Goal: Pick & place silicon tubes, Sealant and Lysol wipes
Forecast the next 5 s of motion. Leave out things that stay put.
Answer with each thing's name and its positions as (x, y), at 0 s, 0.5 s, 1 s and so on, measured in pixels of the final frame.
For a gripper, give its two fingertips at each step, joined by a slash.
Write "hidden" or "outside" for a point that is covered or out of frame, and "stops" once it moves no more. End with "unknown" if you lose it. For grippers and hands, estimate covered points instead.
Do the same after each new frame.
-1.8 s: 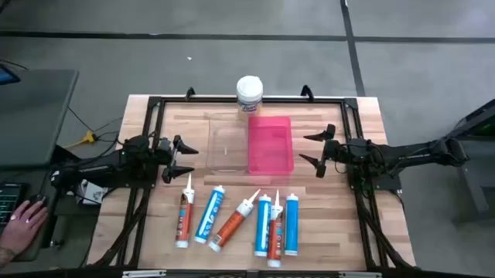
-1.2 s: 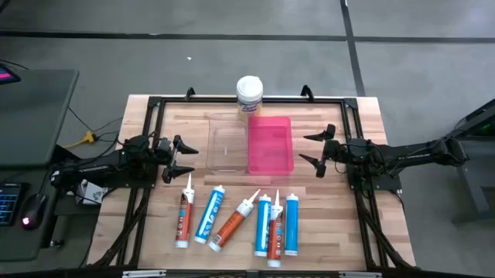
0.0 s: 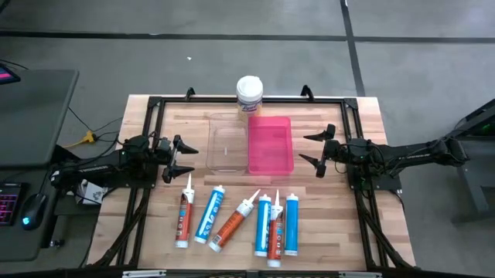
robot's left gripper: (198, 154)/(194, 169) (198, 154)/(194, 170) (198, 154)/(194, 170) (198, 154)/(194, 169) (198, 155)/(194, 169) (198, 157)/(195, 166) (189, 158)/(187, 165) (178, 155)/(180, 159) (181, 158)/(188, 160) (175, 181)/(187, 184) (177, 199)/(189, 203)

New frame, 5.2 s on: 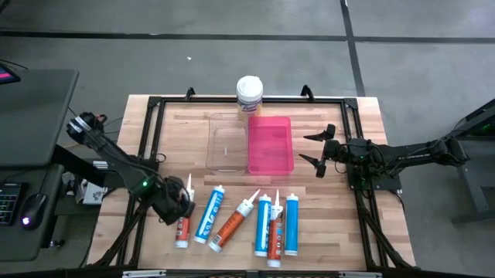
robot's left gripper: (176, 207)/(187, 211) (181, 210)/(193, 213) (183, 206)/(196, 208) (178, 202)/(190, 205) (180, 203)/(199, 206) (181, 205)/(199, 208) (184, 201)/(201, 202) (182, 200)/(199, 201) (181, 199)/(196, 201) (182, 197)/(192, 198) (183, 198)/(192, 202)

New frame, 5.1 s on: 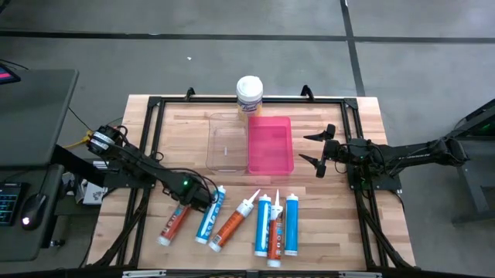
orange sealant tube with nozzle: (180, 214) (176, 219) (177, 217) (186, 200) (196, 182) (206, 167) (214, 153) (217, 141) (219, 129) (221, 117) (220, 115)
robot's left gripper: (184, 200)/(193, 204) (182, 206)/(190, 211) (186, 203)/(194, 208) (195, 189)/(199, 198) (204, 169)/(208, 180) (213, 153)/(217, 163) (220, 143)/(224, 153) (222, 135)/(225, 147) (224, 114)/(226, 126) (227, 107)/(227, 117) (221, 100)/(223, 110)

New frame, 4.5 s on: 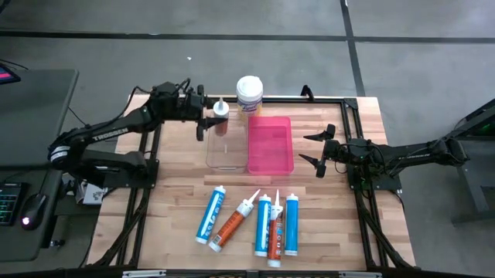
robot's left gripper: (227, 107)/(227, 117) (221, 100)/(223, 110) (222, 104)/(224, 112) (224, 106)/(226, 114) (224, 108)/(227, 116) (220, 101)/(225, 112) (219, 98)/(226, 112) (218, 96)/(225, 111) (213, 92)/(219, 108) (205, 108)/(210, 127) (200, 139)/(203, 159)

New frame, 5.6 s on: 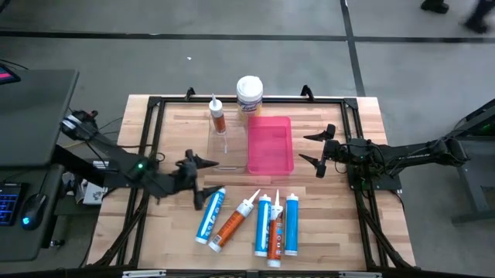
blue silicone tube: (210, 215) (210, 215) (210, 215) (210, 215) (210, 215) (210, 215) (210, 215) (210, 215) (208, 213) (201, 210) (195, 205)
robot's left gripper: (220, 165)/(226, 186) (240, 192)/(246, 213) (224, 203)/(239, 216) (231, 199)/(245, 211) (234, 199)/(247, 212) (236, 202)/(249, 214) (236, 204)/(248, 217) (236, 207)/(247, 221) (237, 209)/(243, 217) stops

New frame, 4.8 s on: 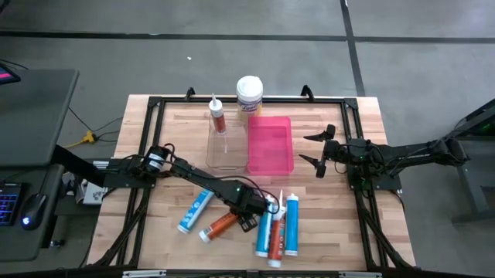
orange sealant tube with nozzle: (233, 217) (240, 213) (247, 208) (241, 187) (225, 156) (214, 134) (211, 127) (211, 127) (214, 131) (216, 134) (218, 136)
blue silicone tube: (197, 207) (191, 203) (185, 199) (180, 196) (177, 194) (174, 192) (174, 192) (175, 192) (176, 193) (178, 194) (181, 196)
blue silicone tube: (292, 225) (302, 226) (313, 227) (325, 229) (338, 230) (351, 231) (355, 232) (351, 232) (346, 232) (341, 232) (338, 232)
robot's left gripper: (237, 211)/(242, 219) (245, 208)/(249, 217) (256, 200)/(260, 210) (252, 172)/(258, 183) (218, 134)/(229, 140) (210, 123)/(221, 127) (205, 116)/(216, 117) (205, 115)/(216, 115) (208, 120)/(218, 121) (212, 123)/(222, 124) (213, 124)/(223, 125)

